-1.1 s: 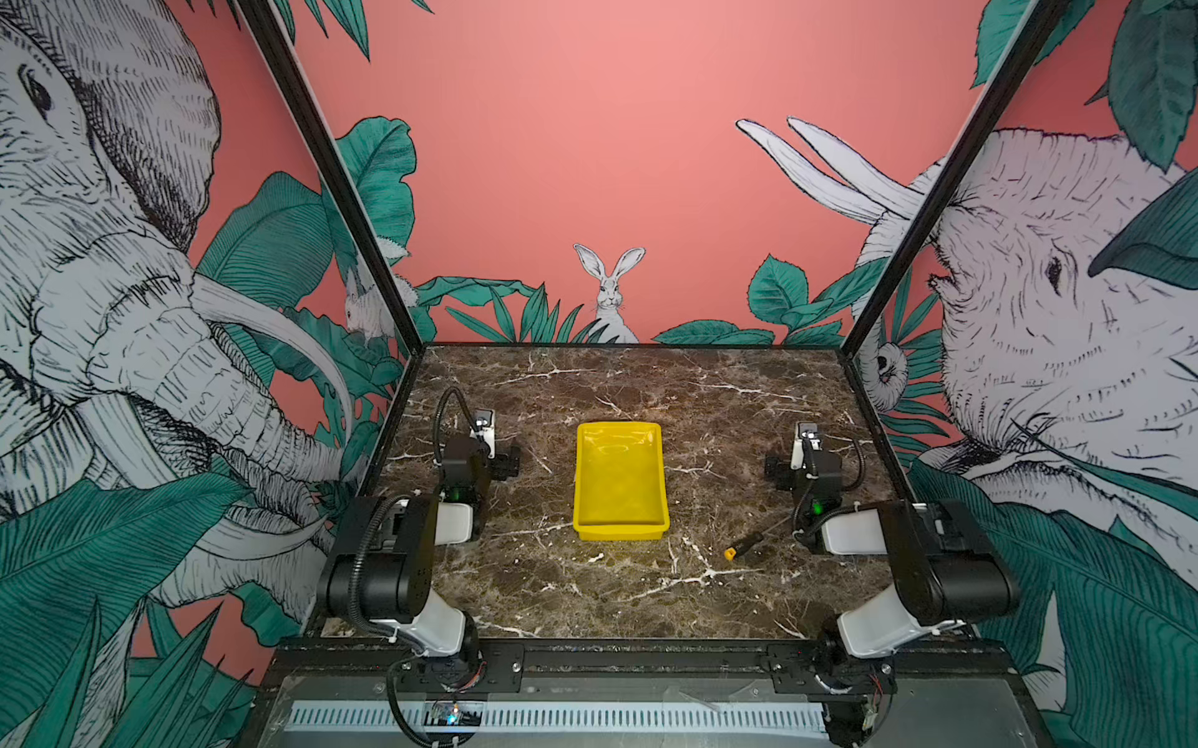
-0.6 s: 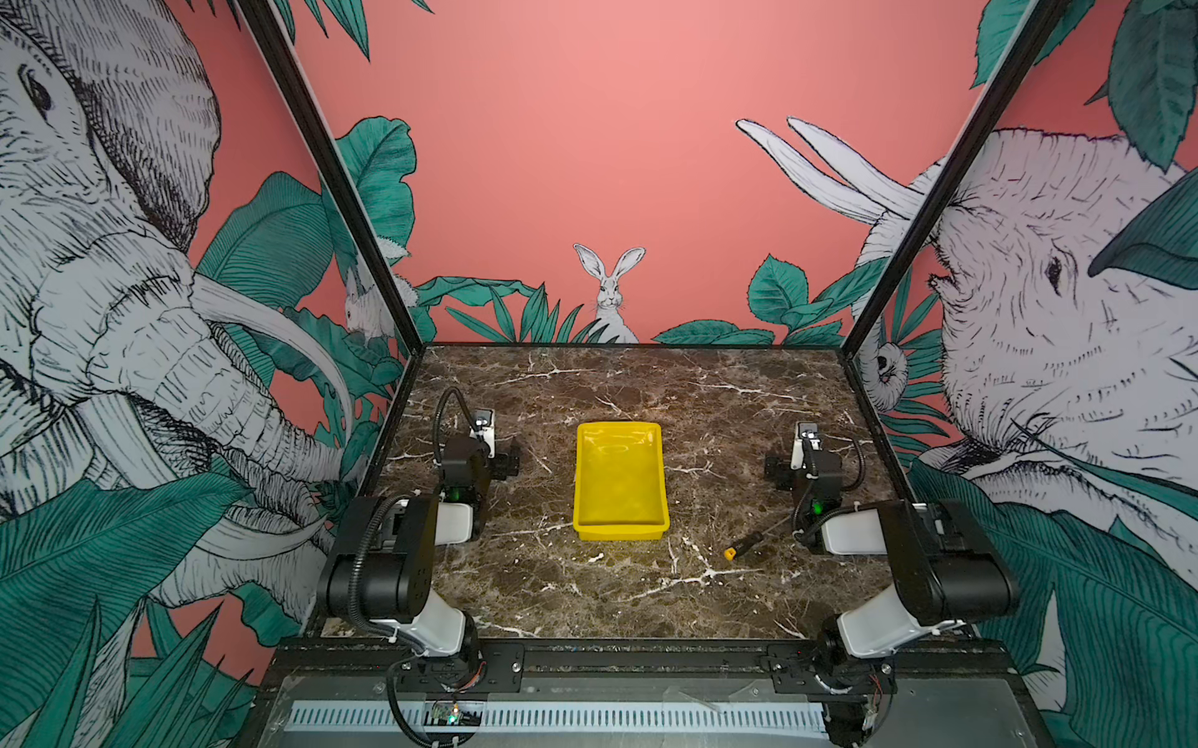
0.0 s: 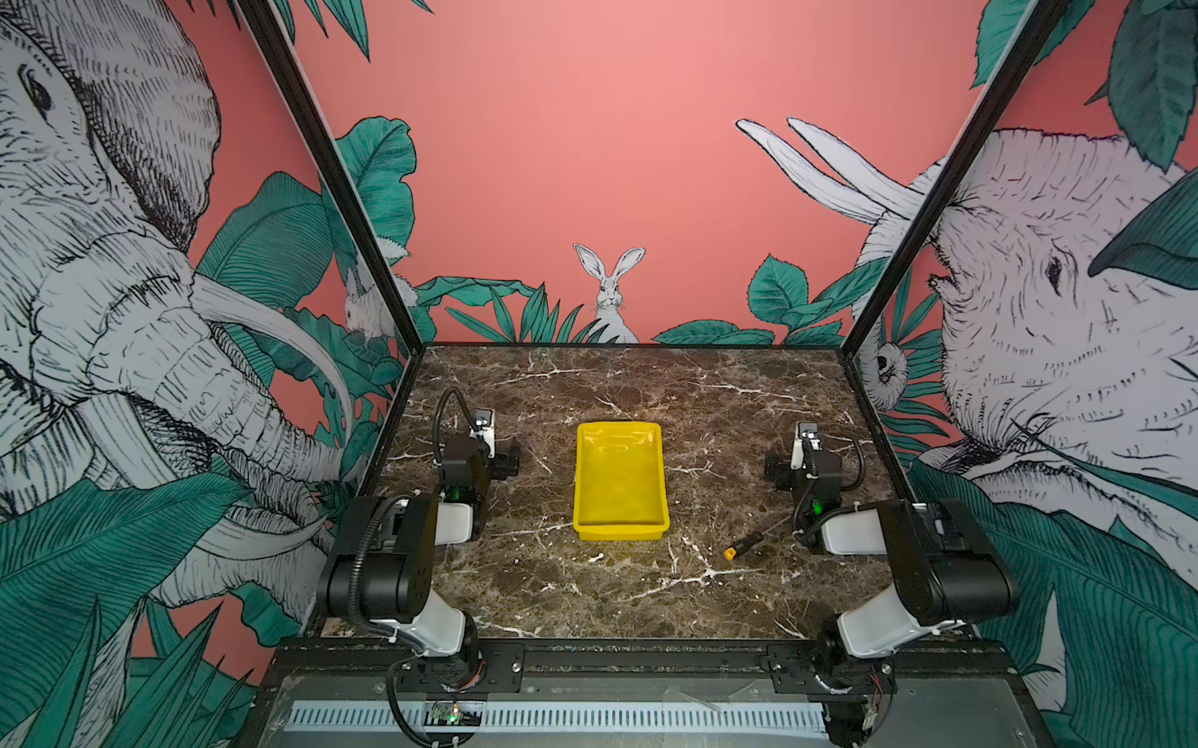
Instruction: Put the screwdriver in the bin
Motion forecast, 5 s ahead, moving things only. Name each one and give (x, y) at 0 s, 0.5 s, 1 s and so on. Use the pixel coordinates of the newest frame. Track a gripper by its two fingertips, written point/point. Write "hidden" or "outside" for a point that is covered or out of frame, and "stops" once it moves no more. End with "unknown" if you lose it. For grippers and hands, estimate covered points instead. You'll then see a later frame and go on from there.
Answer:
black and orange screwdriver: (756, 537) (756, 537) (756, 537) (756, 537) (756, 537) (756, 537) (756, 536) (752, 524) (738, 488) (686, 461) (626, 469)
left gripper: (470, 464)/(492, 464) (468, 464)/(490, 464) (448, 433)/(471, 433) (445, 420)/(469, 420) (470, 449)/(495, 449) stops
right gripper: (788, 475)/(811, 475) (790, 475)/(812, 475) (810, 456)/(833, 459) (808, 469)/(830, 480) (773, 517)/(793, 532) (753, 529)/(772, 544) (747, 533)/(762, 545) (747, 524)/(755, 530) (734, 490)/(743, 493) (683, 466)/(692, 465) (624, 476)/(634, 472)

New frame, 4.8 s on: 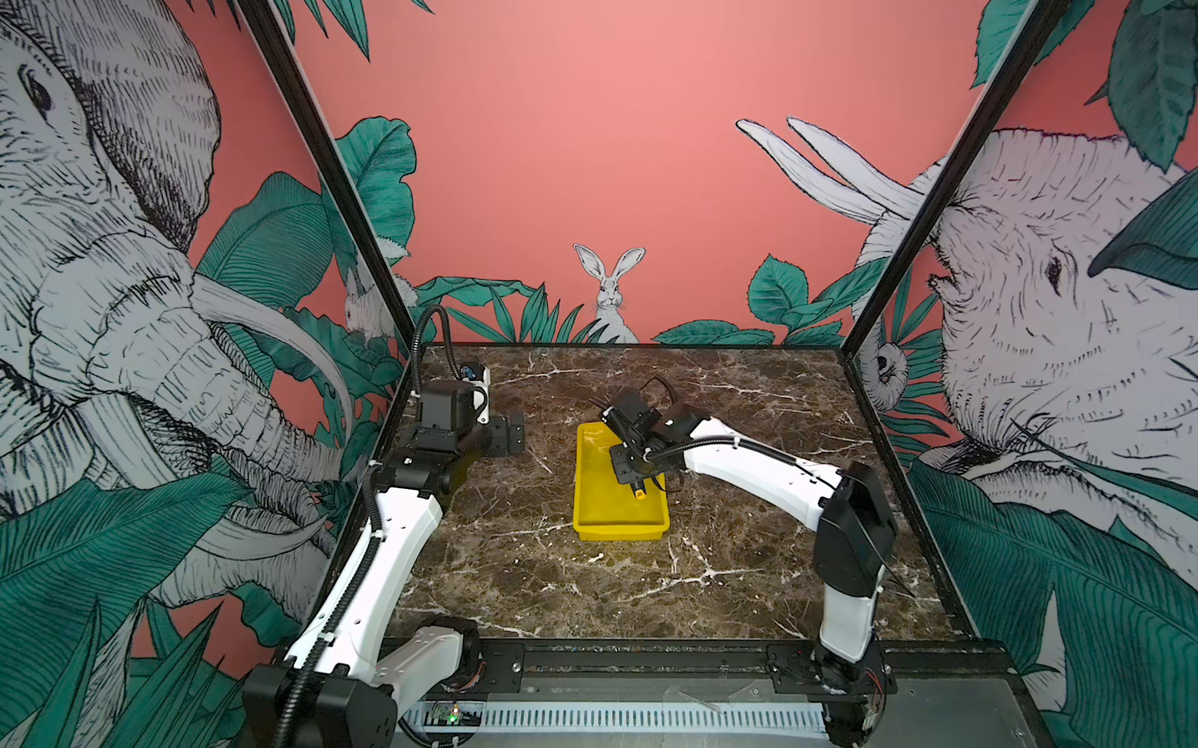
left gripper: (464, 451)/(489, 451) (464, 451)/(489, 451) (464, 453)/(489, 453) (464, 453)/(489, 453) (464, 453)/(488, 453) (462, 454)/(486, 454) (461, 460)/(485, 460) (464, 469)/(488, 469) (472, 477)/(495, 477) (476, 478)/(499, 478) (464, 462)/(486, 462)
right gripper: (625, 471)/(635, 467) (623, 484)/(632, 480) (619, 488)/(629, 484) (617, 487)/(630, 482) (628, 467)/(651, 460) (707, 413)/(731, 410) (779, 423)/(803, 423) (808, 447)/(832, 447) (794, 472)/(817, 472) stops

